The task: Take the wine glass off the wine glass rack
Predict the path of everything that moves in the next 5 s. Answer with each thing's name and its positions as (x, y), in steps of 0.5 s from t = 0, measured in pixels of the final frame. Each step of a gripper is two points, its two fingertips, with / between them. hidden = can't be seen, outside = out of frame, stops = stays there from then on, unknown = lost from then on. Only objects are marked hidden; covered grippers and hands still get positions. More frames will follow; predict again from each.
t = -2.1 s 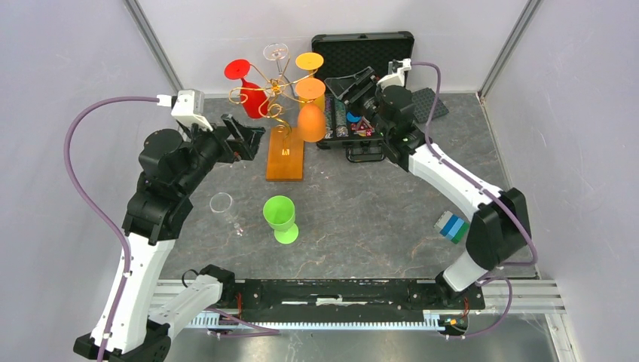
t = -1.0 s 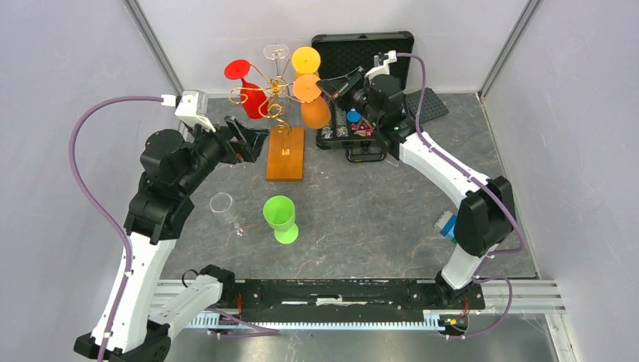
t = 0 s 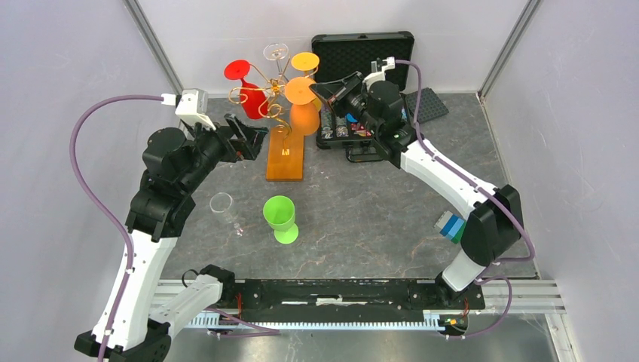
orange wine glass: (303, 107) (301, 98) (317, 100) (338, 105) (358, 119) (359, 121) (351, 132) (347, 135) (344, 137) (342, 154) (338, 195)
robot's left gripper: (237, 127)/(266, 128) (237, 127)/(266, 128) (238, 128)/(266, 128) (254, 126)/(280, 131) (301, 138)/(309, 131) (329, 133)/(324, 122) (320, 129)/(317, 126) (316, 132)/(316, 132) (320, 134)/(320, 134) (336, 153)/(336, 153) (346, 206)/(346, 206)
robot's right gripper: (314, 86)/(314, 86) (309, 76)/(309, 76) (325, 75)/(325, 75) (349, 89)/(349, 89) (394, 102)/(394, 102) (393, 113)/(393, 113) (399, 121)/(399, 121) (396, 121)/(396, 121) (392, 123)/(386, 129) (416, 145)/(426, 155) (430, 164)/(446, 176)

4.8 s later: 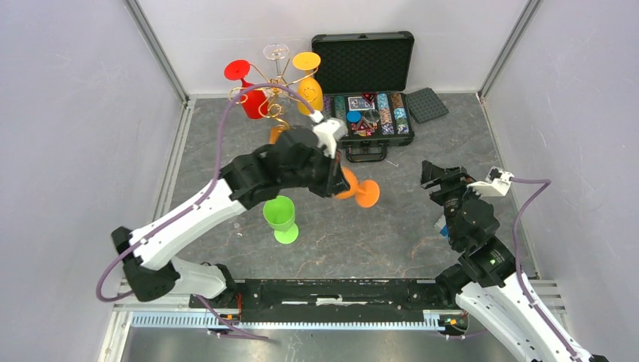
orange wine glass: (347, 185) (322, 212) (321, 217) stops
robot's left gripper: (349, 187)/(349, 187) (333, 215)/(333, 215) (330, 224)/(330, 224) (327, 216)/(341, 227) (307, 139)/(337, 151) (229, 85)/(257, 75) (214, 86)/(224, 65) (229, 79)/(232, 68) (231, 67)/(231, 67) (227, 55)/(227, 55) (228, 55)/(228, 55)
robot's right gripper: (425, 161)/(440, 172) (431, 167)/(448, 178) (433, 169)/(449, 180) (433, 169)/(448, 181) (433, 171)/(448, 183) (428, 173)/(443, 185) (421, 176)/(437, 186) stops

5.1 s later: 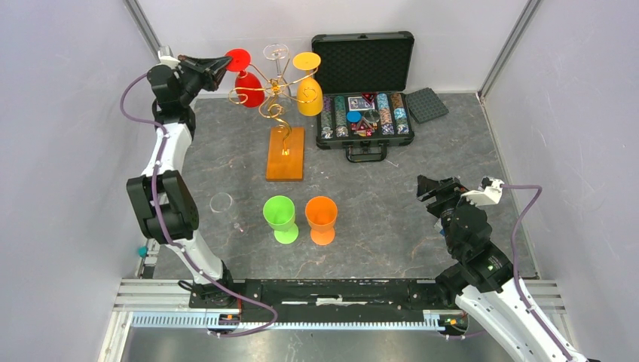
red wine glass: (246, 80) (257, 80) (244, 92) (208, 100) (224, 88) (297, 96) (344, 124) (355, 132) (360, 135) (368, 133) (403, 108)
robot's left gripper: (230, 58)/(230, 58) (243, 56)/(243, 56) (232, 68)/(232, 68) (199, 79)/(199, 79) (201, 59)/(201, 59) (275, 84)/(275, 84) (316, 97)/(316, 97) (324, 105)/(324, 105) (324, 106)/(324, 106) (342, 111)/(322, 104) (320, 113)/(327, 118)
robot's right gripper: (420, 176)/(435, 186) (420, 176)/(435, 187) (420, 176)/(435, 187) (419, 176)/(434, 187) (416, 175)/(434, 188) (397, 165)/(417, 170) (392, 157)/(394, 135) (402, 155)/(395, 138) (393, 159)/(388, 149) (388, 156)/(388, 156) (405, 126)/(405, 126)

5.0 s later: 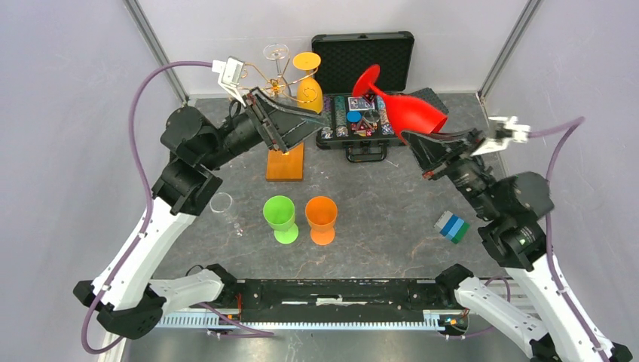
red wine glass: (404, 107) (402, 173) (382, 209) (369, 221) stops
robot's left gripper: (317, 112)/(327, 117) (281, 123)/(308, 126) (278, 126)/(306, 129) (277, 127)/(305, 130) (277, 127)/(305, 131) (290, 97)/(319, 97) (286, 68)/(308, 59) (288, 64)/(300, 57) (295, 67)/(304, 60) stops
robot's right gripper: (403, 128)/(403, 128) (394, 188)/(394, 188) (376, 224)/(376, 224) (368, 234)/(368, 234) (362, 228)/(369, 221) (351, 207)/(367, 193) (356, 192)/(375, 180) (361, 191)/(380, 180) stops

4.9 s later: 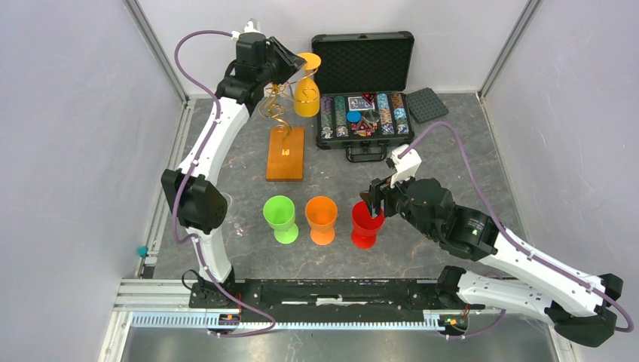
yellow wine glass: (307, 87) (308, 87) (308, 88) (306, 87) (306, 85) (304, 83) (300, 78) (296, 74) (299, 71) (308, 65) (320, 59)
robot's left gripper: (299, 66)/(303, 61) (297, 63)/(298, 62) (301, 59)/(301, 59) (303, 60)/(304, 60) (307, 60)/(307, 60) (303, 61)/(303, 61) (287, 55)/(287, 55) (283, 45)/(283, 45) (284, 43)/(284, 43) (296, 36)/(296, 36) (309, 30)/(309, 30)

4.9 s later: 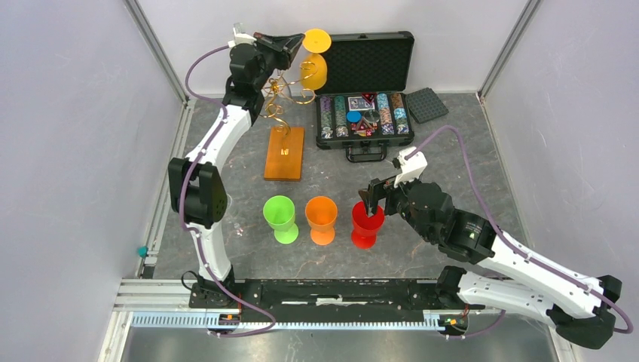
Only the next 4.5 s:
yellow wine glass: (315, 60) (333, 58) (353, 62) (370, 85) (377, 92) (383, 96) (391, 100) (409, 97) (433, 110) (446, 139)
robot's left gripper: (304, 35)/(304, 35) (320, 31)/(320, 31) (332, 31)/(332, 31) (346, 54)/(346, 54) (350, 57)/(350, 57) (358, 61)/(358, 61) (355, 65)/(355, 65) (354, 75)/(338, 54) (293, 49)/(287, 30) (269, 66)/(288, 54)
robot's right gripper: (361, 189)/(389, 179) (357, 177)/(385, 169) (372, 136)/(396, 130) (413, 124)/(418, 121) (402, 125)/(397, 124) (403, 118)/(396, 113) (406, 113)/(404, 111) (411, 113)/(411, 113) (433, 100)/(433, 100) (429, 171)/(429, 171)

